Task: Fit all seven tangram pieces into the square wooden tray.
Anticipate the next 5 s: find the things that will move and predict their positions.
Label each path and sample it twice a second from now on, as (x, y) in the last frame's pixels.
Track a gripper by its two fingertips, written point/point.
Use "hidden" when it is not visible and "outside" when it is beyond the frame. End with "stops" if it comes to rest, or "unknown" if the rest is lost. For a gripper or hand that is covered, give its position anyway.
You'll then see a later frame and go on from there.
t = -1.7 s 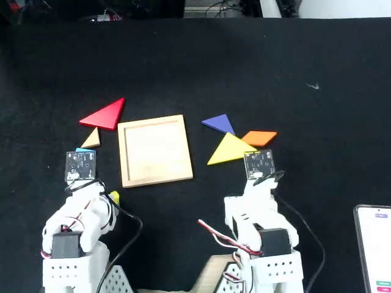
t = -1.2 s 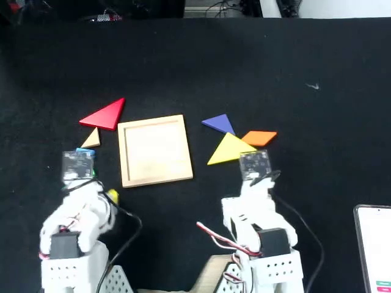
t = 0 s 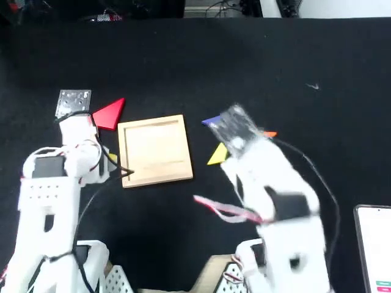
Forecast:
large yellow triangle: (231, 150) (231, 150) (231, 150) (229, 150) (228, 151) (227, 150) (220, 155) (168, 154) (150, 155) (150, 158) (151, 160)
left gripper: (115, 158)/(92, 155) (107, 154)/(86, 157) (99, 151)/(81, 158) (99, 150)/(81, 157) (99, 150)/(81, 157) (99, 150)/(81, 157) (99, 150)/(81, 157) (74, 169)/(57, 179) (60, 177)/(45, 189) stops
right gripper: (235, 173)/(250, 162) (238, 166)/(244, 148) (239, 160)/(238, 137) (235, 160)/(233, 137) (232, 159)/(229, 139) (230, 158)/(227, 139) (225, 160)/(222, 142) (173, 160)/(170, 142) (154, 162)/(152, 144) (154, 166)/(152, 147) (155, 161)/(155, 145)

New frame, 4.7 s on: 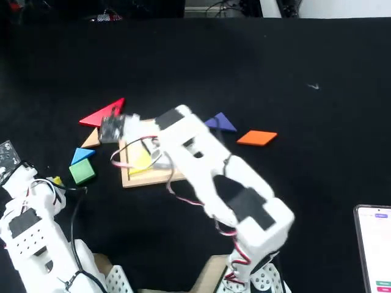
large yellow triangle: (150, 160) (152, 160) (150, 177) stops
square wooden tray: (155, 151) (155, 151) (152, 160) stops
left gripper: (58, 178)/(44, 190) (61, 177)/(46, 189) (62, 177)/(47, 188) (92, 132)/(69, 136) (114, 114)/(93, 105) (117, 112)/(97, 100) (119, 122)/(98, 104) (121, 136)/(99, 110) (118, 139)/(99, 112) (114, 138)/(99, 111) (111, 137)/(101, 116)
right gripper: (155, 167)/(153, 149) (156, 158)/(156, 142) (154, 167)/(153, 151) (187, 145)/(189, 128) (187, 154)/(197, 145) (186, 156)/(196, 147) (186, 156)/(195, 147) (186, 156)/(195, 147) (185, 156)/(195, 147) (180, 161)/(190, 152) (177, 165)/(186, 155)

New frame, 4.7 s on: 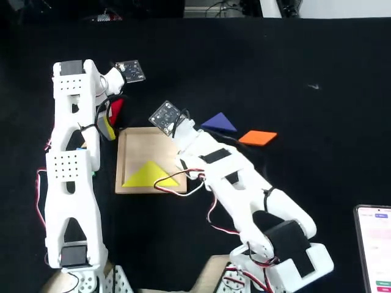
large red triangle: (106, 115) (102, 114) (104, 105) (106, 105) (111, 130) (124, 157) (130, 158) (128, 155) (133, 155) (135, 154) (138, 154)
left gripper: (113, 139)/(99, 111) (110, 137)/(103, 120) (110, 116)/(103, 105) (112, 105)/(105, 101) (119, 124)/(110, 123) (130, 152)/(121, 151) (136, 156)/(126, 155) (134, 154)/(124, 153) (146, 154)/(127, 152) (161, 150)/(137, 146) (167, 141)/(142, 137)
right gripper: (177, 165)/(186, 155) (177, 165)/(186, 155) (176, 165)/(186, 155) (180, 162)/(190, 153) (194, 151)/(204, 143) (205, 139)/(216, 133) (206, 140)/(217, 134) (205, 141)/(216, 135) (204, 141)/(215, 135) (210, 137)/(221, 132) (214, 135)/(225, 130)

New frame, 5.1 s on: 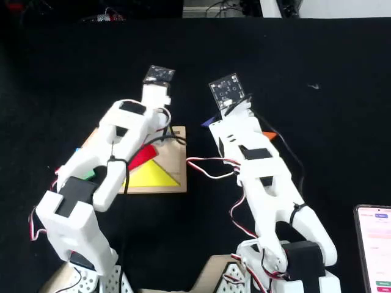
large red triangle: (139, 154) (134, 158) stops
small light blue triangle: (81, 155) hidden (81, 155) (81, 155) (81, 155) (81, 155) (81, 156) (81, 157) (81, 159) (115, 158) (132, 165)
green square piece: (82, 172) (82, 172) (82, 172) (82, 172) (82, 172) (82, 172) (82, 172) (84, 175) (85, 179) stops
left gripper: (167, 139)/(142, 134) (153, 141)/(129, 135) (117, 134)/(93, 128) (105, 140)/(81, 131) (112, 155)/(88, 142) (94, 160)/(73, 149) (95, 161)/(75, 150) (94, 161)/(78, 151) (92, 161)/(81, 152) (125, 166)/(115, 153) (141, 175)/(132, 160)

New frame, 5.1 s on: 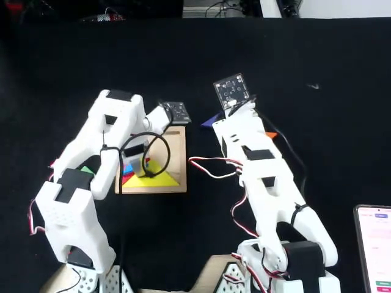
large yellow triangle: (150, 177) (150, 177) (147, 175) (144, 174) stops
large red triangle: (133, 160) (133, 160) (131, 157) (129, 154) stops
small light blue triangle: (132, 165) (137, 165) (134, 160) (132, 157) (128, 153) (128, 146) (140, 149) (146, 151) hidden hidden hidden
left gripper: (141, 175)/(132, 160) (134, 182)/(126, 167) (128, 173)/(119, 162) (124, 171)/(115, 160) (119, 162)/(110, 151) (120, 148)/(110, 138) (133, 142)/(122, 134) (149, 145)/(137, 137) (155, 156)/(143, 146) (159, 158)/(146, 150) (157, 154)/(145, 146)

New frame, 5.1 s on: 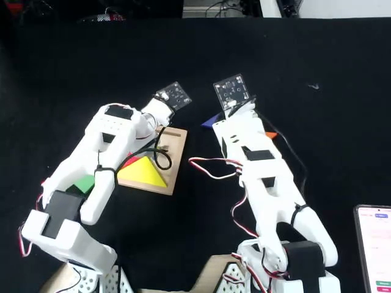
small light blue triangle: hidden hidden (144, 140) (145, 142) (145, 142) hidden (138, 131) (138, 132) (140, 136) hidden hidden
left gripper: (157, 153)/(144, 145) (156, 146)/(142, 139) (143, 127)/(130, 122) (143, 137)/(131, 130) (152, 141)/(139, 134) (155, 138)/(142, 130) (145, 117)/(132, 113) (140, 122)/(128, 118) (136, 133)/(124, 127) (144, 136)/(132, 129) (152, 138)/(139, 131)

